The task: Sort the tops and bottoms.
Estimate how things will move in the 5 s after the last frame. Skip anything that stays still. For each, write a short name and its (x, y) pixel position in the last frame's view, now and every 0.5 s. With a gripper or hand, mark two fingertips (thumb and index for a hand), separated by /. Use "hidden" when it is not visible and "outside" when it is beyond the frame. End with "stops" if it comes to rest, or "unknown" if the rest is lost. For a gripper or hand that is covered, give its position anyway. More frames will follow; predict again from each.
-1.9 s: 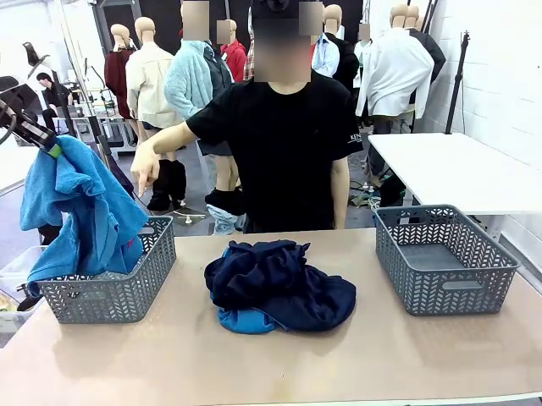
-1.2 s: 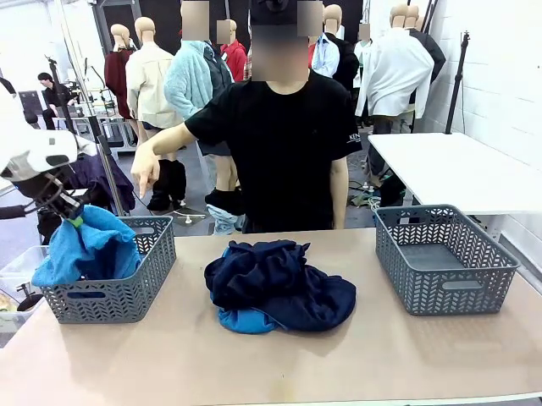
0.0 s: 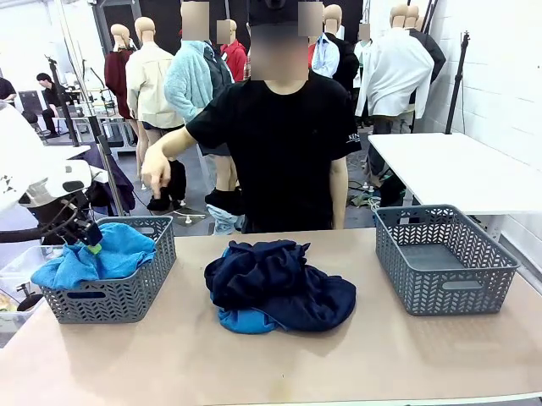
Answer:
hand on the left: (166, 184)/(158, 198) (223, 230)/(216, 242) (237, 247)/(233, 259) (239, 250)/(235, 261) (241, 247)/(238, 259) stops
robot's left gripper: (95, 252)/(75, 244) (95, 232)/(66, 221) (72, 189)/(42, 175) (74, 193)/(44, 180) (72, 192)/(42, 179) outside outside outside stops
robot's right gripper: outside outside outside outside outside outside (461, 92)/(418, 96) (344, 168)/(320, 189) (335, 173)/(311, 195) (321, 177)/(301, 200) (283, 214)/(274, 235)

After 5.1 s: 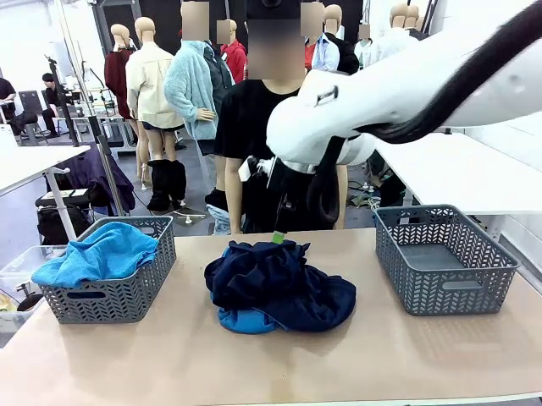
navy shirt: (259, 271) (259, 271) (259, 271) (259, 271) (259, 272) (259, 271) (267, 255) (278, 222) (284, 177) (284, 159) (275, 164)
hand on the right: (333, 242)/(336, 254) (333, 242)/(336, 254) (332, 242)/(335, 254) (332, 242)/(335, 254) (332, 242)/(335, 254) (332, 242)/(335, 254) (332, 242)/(335, 254) (332, 242)/(335, 254) (329, 237)/(333, 249) (319, 213)/(323, 223) (378, 151)/(390, 157)
robot's right gripper: (280, 221)/(274, 241) (266, 239)/(267, 256) (270, 251)/(273, 265) (266, 257)/(268, 273) (265, 264)/(266, 273) (265, 266)/(265, 267) (270, 227)/(270, 227) (279, 148)/(279, 148) (277, 90)/(277, 90) (274, 68)/(273, 68) (272, 74)/(272, 74)

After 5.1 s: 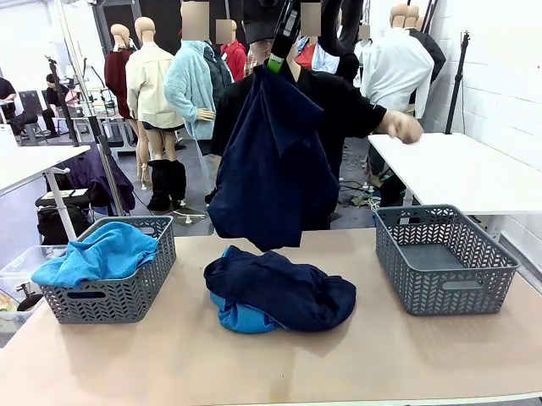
navy shirt: (273, 166) (283, 160) (282, 160) (280, 161) (278, 165) (290, 151) (354, 110) (384, 154) (415, 199) (430, 224) (436, 236)
hand on the left: (238, 244)/(235, 255) (244, 239)/(240, 251) (235, 243)/(232, 255) (226, 249)/(222, 261) (227, 250)/(223, 262) (238, 249)/(235, 261) stops
hand on the right: (393, 136)/(407, 141) (410, 176)/(424, 193) (409, 182)/(424, 201) (402, 179)/(420, 198) (400, 180)/(417, 199) (405, 178)/(421, 198) (407, 178)/(423, 199) (406, 177)/(420, 197) stops
robot's right gripper: (271, 74)/(271, 74) (272, 74)/(271, 74) (271, 74)/(271, 74) (271, 74)/(271, 74) (271, 74)/(271, 74) (273, 72)/(273, 72) (362, 14)/(362, 15) (422, 78)/(422, 78) (440, 132)/(439, 132) (469, 171)/(469, 171) (458, 216)/(458, 216)

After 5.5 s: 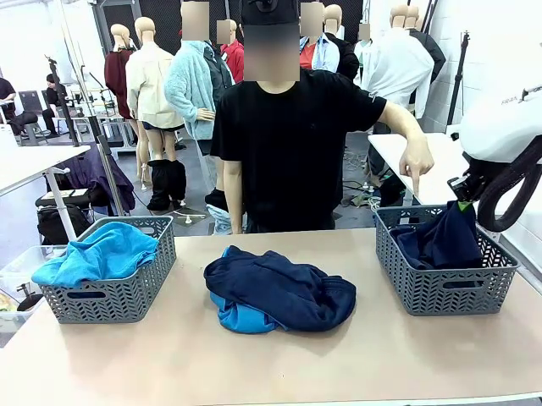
hand on the right: (402, 174)/(417, 195) (402, 174)/(417, 195) (402, 173)/(417, 194) (402, 172)/(418, 193) (403, 171)/(418, 192) (403, 171)/(418, 192) (390, 184)/(403, 203) (357, 216)/(364, 230) (338, 236)/(342, 248) stops
robot's left gripper: outside outside outside outside outside outside outside outside outside (9, 164)/outside (135, 184)/(117, 159)
robot's right gripper: (462, 211)/(462, 211) (457, 229)/(456, 229) (441, 242)/(437, 242) (453, 227)/(431, 229) (471, 205)/(435, 211) (486, 188)/(449, 197) (486, 190)/(449, 199) (498, 189)/(459, 197) outside outside outside

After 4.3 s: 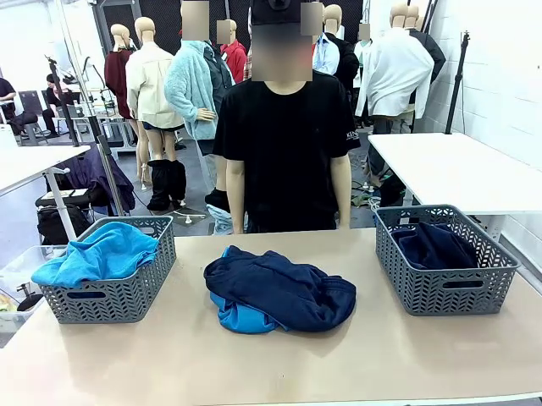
robot's left gripper: outside (90, 161)/(62, 141) (154, 207)/(141, 180) (156, 198)/(144, 170) (249, 248)/(252, 224) (253, 260)/(261, 237) (256, 264)/(264, 241) (279, 289)/(287, 267) (279, 294)/(287, 272) (281, 291)/(288, 275) (284, 287)/(287, 281)

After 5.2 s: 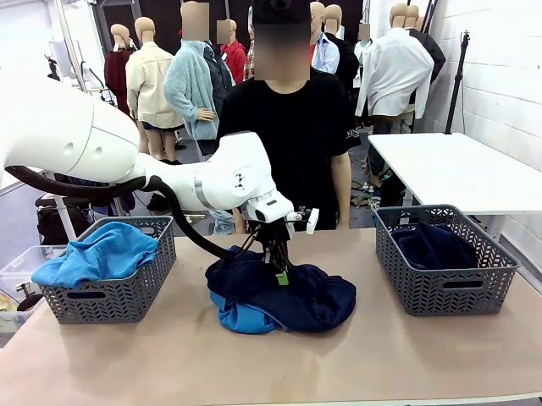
navy shorts: (285, 291) (286, 281) (293, 244) (292, 183) (299, 163) (301, 169) stops
hand on the left: (245, 246)/(241, 258) (246, 246)/(242, 258) (246, 246)/(242, 258) (244, 246)/(241, 258) (238, 247)/(235, 259) (234, 248)/(230, 260) (233, 248)/(230, 260) (231, 248)/(228, 260) (230, 248)/(227, 260) (233, 248)/(229, 259) (238, 247)/(235, 259)
hand on the right: (336, 234)/(340, 246) (336, 234)/(340, 246) (337, 234)/(340, 246) (335, 234)/(338, 246) (327, 232)/(331, 244) (326, 219)/(330, 230) (354, 179)/(363, 190) (411, 179)/(428, 199) (408, 184)/(425, 204) stops
robot's left gripper: (286, 286)/(287, 283) (291, 258)/(292, 257) (291, 192)/(291, 191) (299, 100)/(299, 98) (301, 93)/(301, 91) stops

